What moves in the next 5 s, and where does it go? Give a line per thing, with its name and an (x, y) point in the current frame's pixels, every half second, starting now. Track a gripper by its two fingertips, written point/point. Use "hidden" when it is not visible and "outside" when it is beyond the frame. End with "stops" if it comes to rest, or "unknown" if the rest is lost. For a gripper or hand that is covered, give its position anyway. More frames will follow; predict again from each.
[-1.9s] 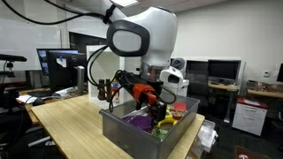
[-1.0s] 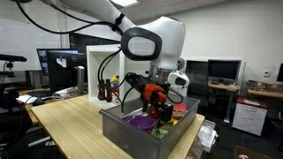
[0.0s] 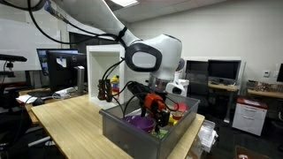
purple bowl: (138, 125) (138, 125) (138, 124) (139, 121) (139, 121) (136, 122) (133, 122) (130, 121) (131, 119) (131, 116) (130, 115)
red bowl: (138, 129) (138, 129) (138, 128) (138, 125) (138, 125) (135, 126) (132, 126) (129, 125) (130, 123) (130, 120) (130, 119)
gripper: (156, 131)/(143, 117) (155, 133)/(143, 120) (152, 131)/(146, 125) (151, 129)/(149, 128) (151, 130)/(150, 128) (148, 130)/(147, 128) (145, 131)/(143, 129) (143, 131)/(141, 129) (146, 127)/(144, 126) (147, 125)/(145, 123) (145, 123)/(144, 122)

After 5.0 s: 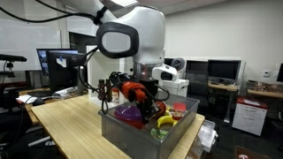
purple bowl: (130, 115) (130, 114) (130, 114) (130, 114) (130, 114) (130, 114) (131, 113) (136, 111) (140, 107) (142, 103) (141, 97)
red bowl: (130, 119) (129, 118) (129, 118) (129, 118) (129, 118) (129, 118) (131, 117) (135, 115) (140, 111) (142, 107) (141, 101)
gripper: (145, 123)/(144, 122) (145, 122)/(144, 121) (145, 122)/(144, 120) (145, 122)/(144, 120) (145, 122)/(144, 120) (145, 122)/(144, 121) (146, 122)/(145, 120) (151, 117)/(149, 115) (155, 113)/(154, 111) (158, 108)/(156, 106) (158, 100)/(156, 99)

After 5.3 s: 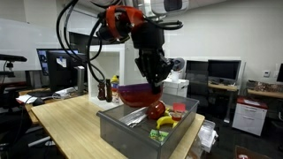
purple bowl: (140, 93) (139, 82) (139, 74) (140, 66) (141, 58) (141, 52) (139, 46) (138, 43) stops
red bowl: (140, 96) (140, 86) (140, 77) (141, 70) (142, 62) (141, 55) (140, 50) (139, 47) stops
gripper: (157, 93)/(155, 92) (157, 81)/(155, 80) (158, 72)/(155, 72) (159, 61)/(157, 61) (160, 52)/(158, 52) (159, 48)/(157, 48) (158, 41)/(156, 41) (156, 35)/(154, 35) stops

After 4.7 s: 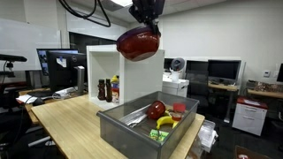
purple bowl: (138, 42) (138, 42) (137, 42) (138, 39) (139, 34) (140, 28) (140, 24) (138, 24) (137, 22) (134, 21) (132, 21)
red bowl: (138, 45) (138, 45) (138, 46) (139, 42) (140, 37) (141, 31) (141, 27) (139, 27) (138, 24) (136, 23) (133, 24)
gripper: (156, 34)/(154, 35) (156, 34)/(154, 35) (156, 36)/(154, 37) (156, 31)/(154, 32) (159, 23)/(156, 24) (158, 20)/(155, 21) (157, 14)/(155, 15) (154, 14)/(152, 16) (153, 11)/(151, 12) (150, 11)/(148, 13) (146, 12)/(144, 13)

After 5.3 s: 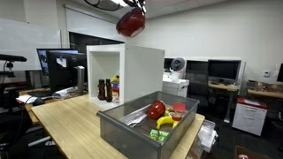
purple bowl: (130, 22) (129, 24) (129, 27) (128, 29) (127, 31) (126, 32) (125, 32) (124, 33) stops
red bowl: (131, 24) (130, 27) (130, 29) (129, 32) (128, 33) (127, 34) (126, 34) (124, 35) stops
gripper: (145, 13)/(143, 14) (144, 17)/(142, 18) (143, 19)/(142, 20) (142, 23)/(141, 24) (141, 24)/(140, 25) (141, 25)/(139, 26) (139, 27)/(137, 27) (138, 28)/(136, 28) stops

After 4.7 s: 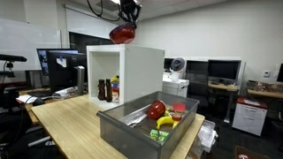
purple bowl: (122, 33) (122, 33) (121, 34) (120, 35) (119, 36) (118, 37) stops
red bowl: (122, 35) (122, 35) (122, 35) (121, 37) (119, 38) (118, 39) stops
gripper: (136, 29)/(134, 29) (136, 28)/(134, 29) (135, 29)/(134, 30) (135, 31)/(133, 32) (133, 34)/(131, 34) (131, 36)/(129, 36) (130, 38)/(129, 37) (129, 39)/(128, 38) (129, 39)/(128, 39) (130, 38)/(128, 38) (132, 39)/(126, 38)

